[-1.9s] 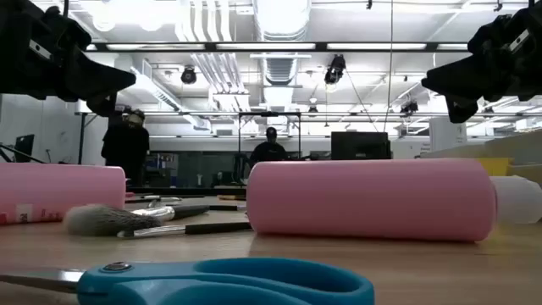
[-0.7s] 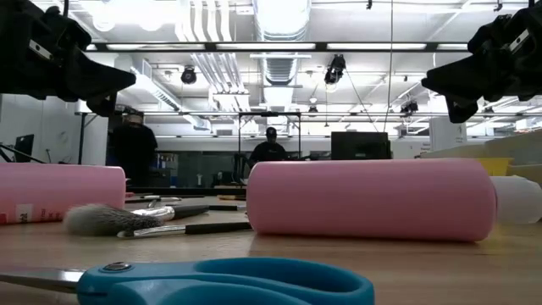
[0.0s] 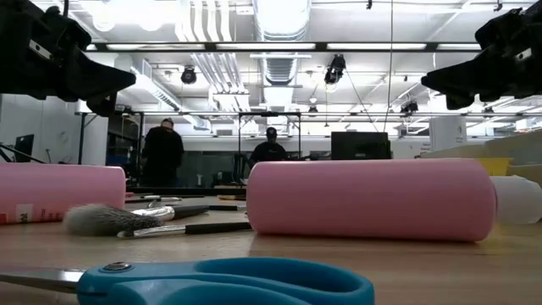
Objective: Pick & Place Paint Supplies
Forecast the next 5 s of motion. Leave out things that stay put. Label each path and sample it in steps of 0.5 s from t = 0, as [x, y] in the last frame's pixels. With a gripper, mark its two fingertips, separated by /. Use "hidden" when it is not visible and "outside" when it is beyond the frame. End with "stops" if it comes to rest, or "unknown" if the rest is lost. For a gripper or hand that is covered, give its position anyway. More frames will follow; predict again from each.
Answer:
robot's right gripper: [427, 79]/[422, 82] [424, 60]/[420, 66] [425, 40]/[421, 45] [398, 70]/[400, 75] [377, 93]/[381, 95] [375, 131]/[384, 132] [372, 170]/[392, 167] [368, 188]/[388, 185] [370, 191]/[390, 189] [373, 191]/[388, 190] [366, 178]/[380, 178]

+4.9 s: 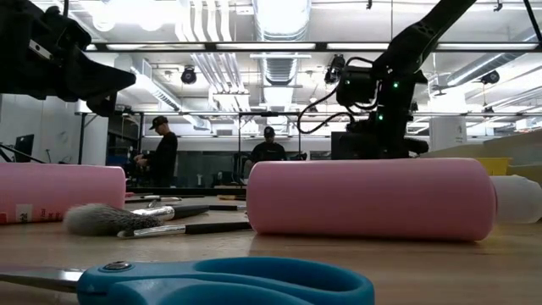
coral pink paint bottle: hidden [385, 152] [386, 131] [440, 90] [497, 75] [537, 97] hidden hidden hidden hidden hidden
robot's right gripper: [369, 186]/[383, 185] [359, 139]/[370, 141] [360, 115]/[369, 118] [392, 70]/[397, 79] [493, 64]/[491, 76] outside outside outside outside outside [494, 42]/[478, 72]

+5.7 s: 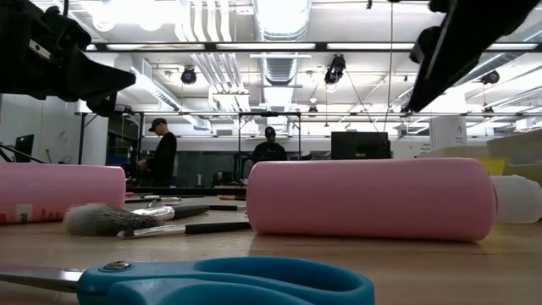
pink paint bottle: [388, 199] [388, 199] [388, 199] [388, 199] [388, 199] [389, 195] [419, 139] [459, 91] hidden hidden hidden
robot's right gripper: [428, 87]/[411, 111] [420, 87]/[402, 110] [433, 131]/[409, 148] [453, 189]/[421, 204] [460, 218]/[431, 229] [456, 218]/[433, 226] [454, 122]/[429, 142] outside/[529, 94] outside outside outside

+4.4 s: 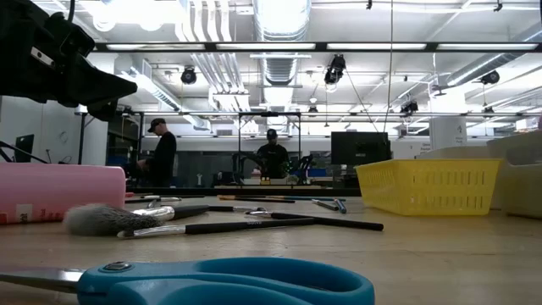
white plastic bin: [520, 174] [521, 160] [517, 174] stops
robot's left gripper: [134, 89]/[134, 89] [134, 89]/[134, 89] [134, 89]/[134, 89] [134, 89]/[134, 89] [134, 89]/[134, 89] [134, 89]/[134, 89] [134, 90]/[134, 90] [135, 94]/[134, 94] [135, 94]/[134, 94] [135, 89]/[135, 89] [132, 105]/[132, 105]
robot's right gripper: outside outside outside outside outside/[507, 63] [366, 7]/[345, 31] [323, 30]/[313, 46] [328, 50]/[321, 61] stops

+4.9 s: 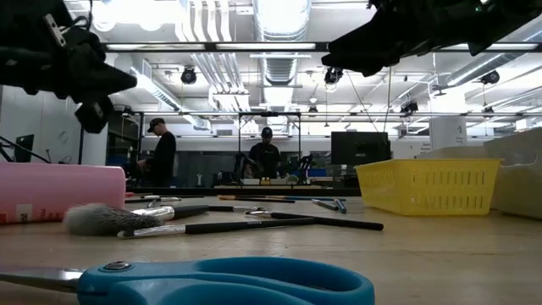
pink paint bottle with label: [56, 193] [56, 193] [56, 193] [56, 193] [56, 193] [56, 193] [56, 193] [62, 178] [106, 121] [198, 111] [290, 104]
robot's left gripper: [135, 88]/[135, 88] [122, 110]/[122, 109] [97, 132]/[97, 132] [87, 143]/[95, 128] [56, 157]/[59, 139] [14, 211]/[8, 214] [14, 211]/[9, 212] [23, 199]/[19, 197] [122, 138]/[123, 122] [216, 131]/[221, 116] [292, 125]/[301, 110]

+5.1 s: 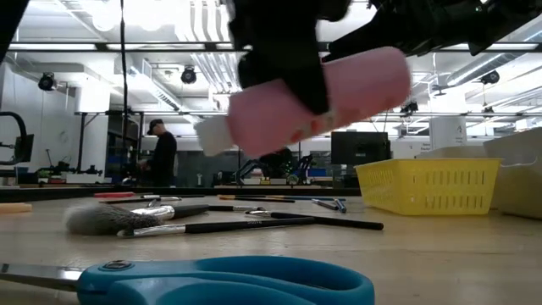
pink paint bottle with label: [308, 103] [374, 107] [405, 138] [415, 167] [420, 195] stops
robot's left gripper: [309, 129]/[320, 114] [362, 134]/[386, 115] [394, 160]/[426, 145] [393, 192]/[426, 181] [395, 218]/[430, 214] [391, 219]/[442, 213] [402, 139]/[447, 110] [304, 18]/outside [165, 8]/outside [126, 26]/outside [121, 59]/[76, 19]

